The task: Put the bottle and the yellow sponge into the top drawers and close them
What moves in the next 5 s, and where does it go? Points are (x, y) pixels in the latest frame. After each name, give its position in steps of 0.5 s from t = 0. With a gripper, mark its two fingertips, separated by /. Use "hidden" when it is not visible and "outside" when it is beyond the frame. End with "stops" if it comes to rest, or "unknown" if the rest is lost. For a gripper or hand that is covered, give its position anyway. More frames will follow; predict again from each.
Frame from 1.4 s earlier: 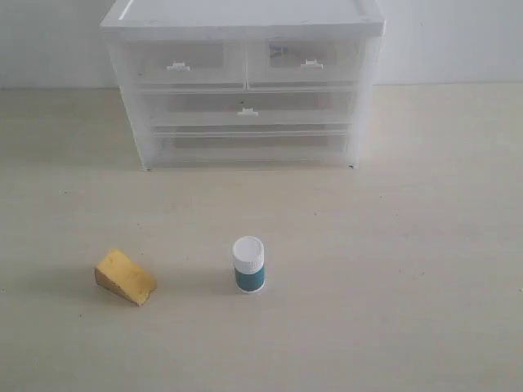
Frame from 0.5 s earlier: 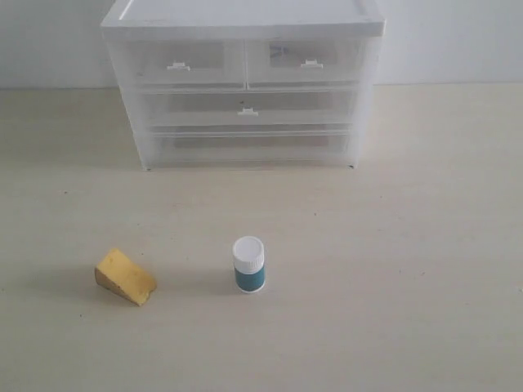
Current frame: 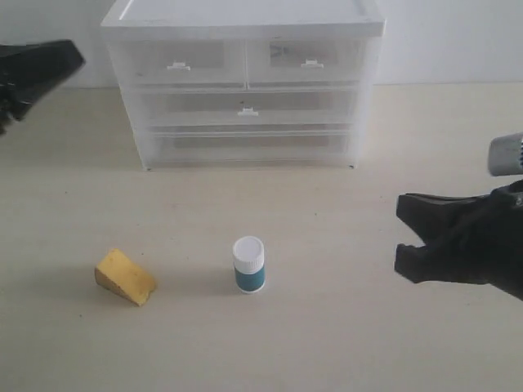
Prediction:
yellow wedge sponge: (125, 277) (125, 277) (125, 277) (125, 277) (125, 277) (125, 277) (119, 276) (117, 267) hidden hidden hidden
small clear plastic drawer: (183, 62) (177, 77) (171, 92) (168, 102) (168, 104) (168, 107) stops
robot's left gripper: (75, 53)/(80, 50) (169, 81)/(175, 57) (177, 93)/(178, 89) (170, 152)/(176, 144) (189, 237)/(191, 238) outside outside outside outside outside outside
robot's right gripper: (410, 201)/(410, 201) (385, 209)/(385, 209) (384, 206)/(384, 206) (384, 206)/(384, 206) (329, 228)/(329, 228) (91, 308)/(142, 253) (97, 310)/(127, 267) (92, 252)/(95, 247) (69, 295)/(114, 229) (95, 276)/(119, 245) (73, 121)/(119, 86)

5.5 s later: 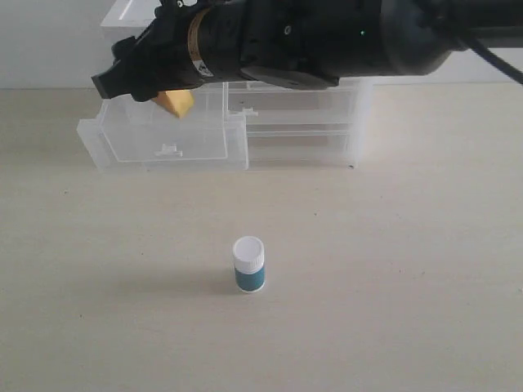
yellow wedge sponge: (170, 98) (165, 125) (160, 119) (162, 97) (175, 64) (180, 55) stops
small clear plastic drawer: (168, 109) (162, 116) (157, 112) (163, 94) (178, 69) (183, 62) stops
small clear plastic drawer: (306, 60) (306, 60) (306, 60) (306, 60) (306, 60) (306, 60) (306, 60) (306, 60) (306, 60) (306, 60) (311, 103)
robot's left gripper: outside (55, 163)/(58, 164) (124, 161)/(126, 161) (131, 105)/(133, 106) (150, 51)/(152, 51) (85, 32)/(88, 32) (74, 60)/(77, 61) (74, 62)/(77, 63) (86, 82)/(89, 83) stops
robot's right gripper: (119, 67)/(170, 44) outside (306, 16)/(310, 14) (300, 15)/(303, 12) (319, 22)/(322, 21) (363, 52)/(363, 52) (312, 70)/(323, 101) (313, 58)/(317, 99) (308, 43)/(311, 67) (311, 67)/(312, 69) (313, 140)/(313, 141)

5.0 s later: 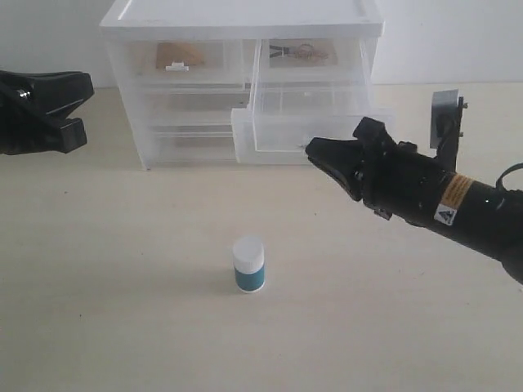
white bottle with teal label: (249, 264) (249, 264) (245, 265) (228, 270) hidden hidden (303, 125) (303, 125) hidden hidden hidden
small clear plastic drawer: (311, 106) (312, 105) (312, 105) (312, 105) (312, 105) (312, 108) (312, 107) (312, 106) (312, 106) (313, 92) (311, 70)
robot's right gripper: (309, 148)/(310, 150) (259, 267)/(294, 237) (226, 273)/(256, 232) (201, 239)/(222, 202) (267, 77)/(269, 31) (290, 86)/(283, 33) (256, 42)/outside (351, 35)/(354, 32) (278, 146)/(278, 146) (291, 105)/(291, 105) (318, 72)/(318, 72)

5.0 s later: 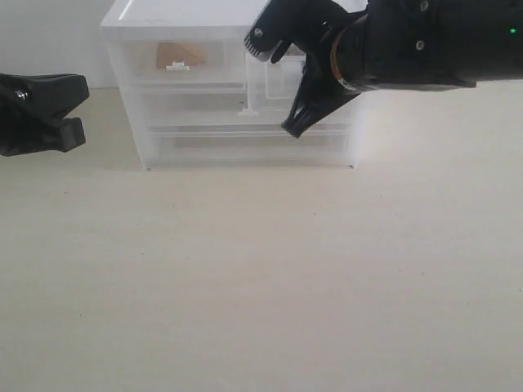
small clear plastic drawer: (311, 70) (309, 66) (306, 62) stops
robot's left gripper: (82, 83)/(85, 84) (82, 83)/(85, 84) (82, 83)/(85, 84) (82, 83)/(85, 84) (82, 83)/(85, 84) outside outside outside outside stops
robot's right gripper: (318, 72)/(318, 72) (344, 54)/(344, 54) (483, 226)/(483, 226) outside outside stops

